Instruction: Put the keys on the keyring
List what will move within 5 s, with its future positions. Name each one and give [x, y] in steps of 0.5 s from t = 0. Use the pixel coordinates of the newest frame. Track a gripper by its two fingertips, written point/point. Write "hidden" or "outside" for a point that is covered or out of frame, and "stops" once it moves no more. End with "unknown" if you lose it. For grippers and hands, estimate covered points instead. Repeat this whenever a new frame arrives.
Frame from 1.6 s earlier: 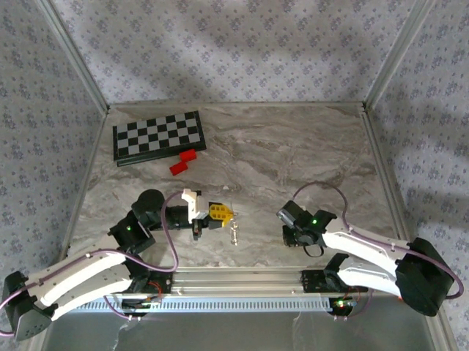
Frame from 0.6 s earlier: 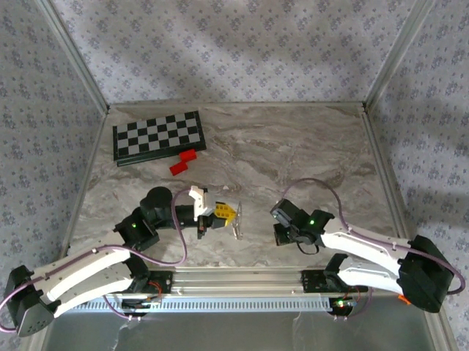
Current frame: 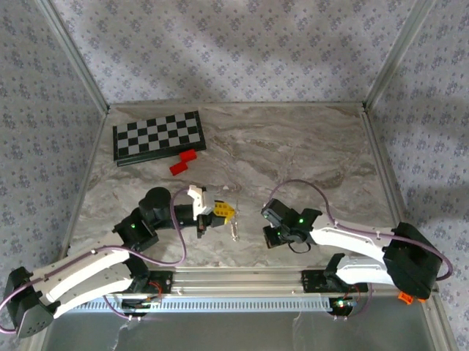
robot's right gripper: [269, 237]/[270, 237] [262, 232]/[272, 229] [260, 235]/[268, 231] [261, 236]/[266, 233] [263, 237]/[265, 236] [266, 235]/[266, 235] [272, 245]/[272, 245] [272, 245]/[272, 245] [264, 240]/[273, 235] [265, 246]/[274, 241] [264, 246]/[271, 242]

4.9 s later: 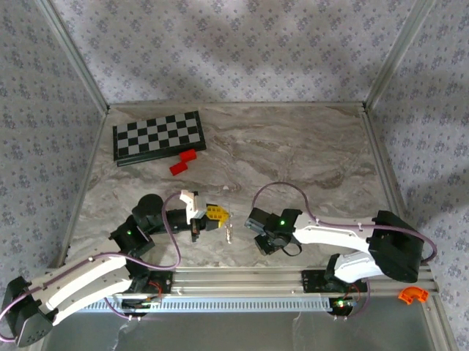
robot's right gripper: [264, 247]/[271, 242] [268, 247]/[273, 243] [271, 246]/[272, 245] [270, 245]/[271, 245] [274, 248]/[274, 248] [275, 248]/[276, 248] [272, 247]/[277, 243] [270, 248]/[277, 244] [273, 250]/[279, 246] [274, 247]/[276, 247] [280, 250]/[280, 250]

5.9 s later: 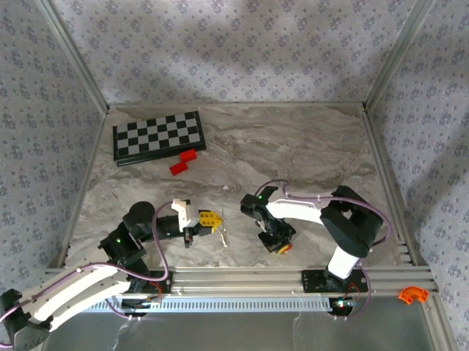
robot's right gripper: [281, 250]/[281, 250] [275, 246]/[282, 242] [275, 248]/[286, 243] [277, 250]/[286, 247] [278, 250]/[283, 249] [280, 251]/[281, 251] [280, 244]/[280, 244] [271, 227]/[271, 227] [271, 232]/[271, 232] [276, 241]/[276, 241] [273, 243]/[277, 241]

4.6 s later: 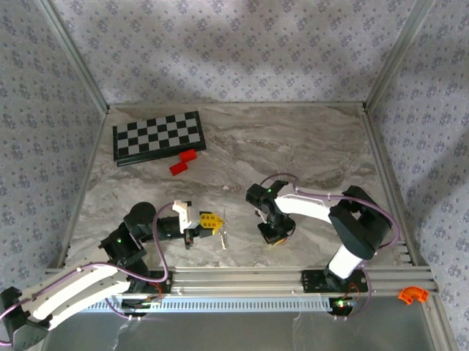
metal keyring holder with dangling rings: [224, 231] [224, 232] [224, 232] [224, 231] [224, 231] [224, 232] [224, 232] [226, 233] [231, 234] stops
robot's left gripper: [222, 221]/[222, 221] [222, 221]/[222, 221] [222, 221]/[222, 221] [222, 221]/[222, 221] [222, 221]/[222, 221] [222, 221]/[222, 221] [222, 221]/[222, 221] [224, 222]/[224, 222] [230, 222]/[230, 222] stops
robot's right gripper: [276, 242]/[276, 242] [271, 242]/[278, 240] [270, 243]/[281, 240] [272, 244]/[279, 242] [272, 243]/[277, 242] [274, 243]/[277, 242] [275, 241]/[275, 241] [272, 235]/[272, 235] [249, 224]/[249, 224] [241, 228]/[241, 228] [241, 226]/[241, 226]

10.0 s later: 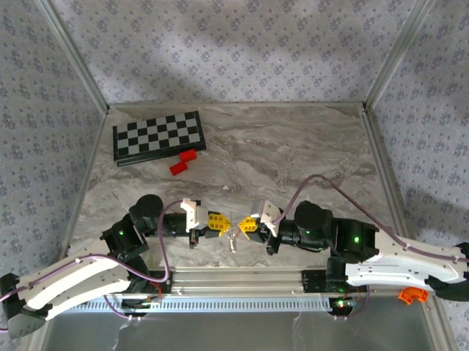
robot's left gripper: [230, 223]/[230, 223] [230, 223]/[230, 223] [230, 223]/[230, 223] [231, 223]/[231, 223] [233, 223]/[233, 223] [233, 224]/[233, 224] [235, 223]/[235, 223] [236, 224]/[236, 224] [236, 224]/[236, 224] [237, 224]/[237, 224] [238, 218]/[238, 218]
robot's right gripper: [241, 226]/[241, 226] [241, 225]/[241, 225] [239, 225]/[239, 225] [239, 226]/[239, 225] [239, 226]/[239, 226] [241, 227]/[241, 227] [242, 227]/[242, 227] [243, 229]/[243, 228] [244, 230]/[244, 230] [246, 230]/[246, 230] [246, 234]/[248, 229]

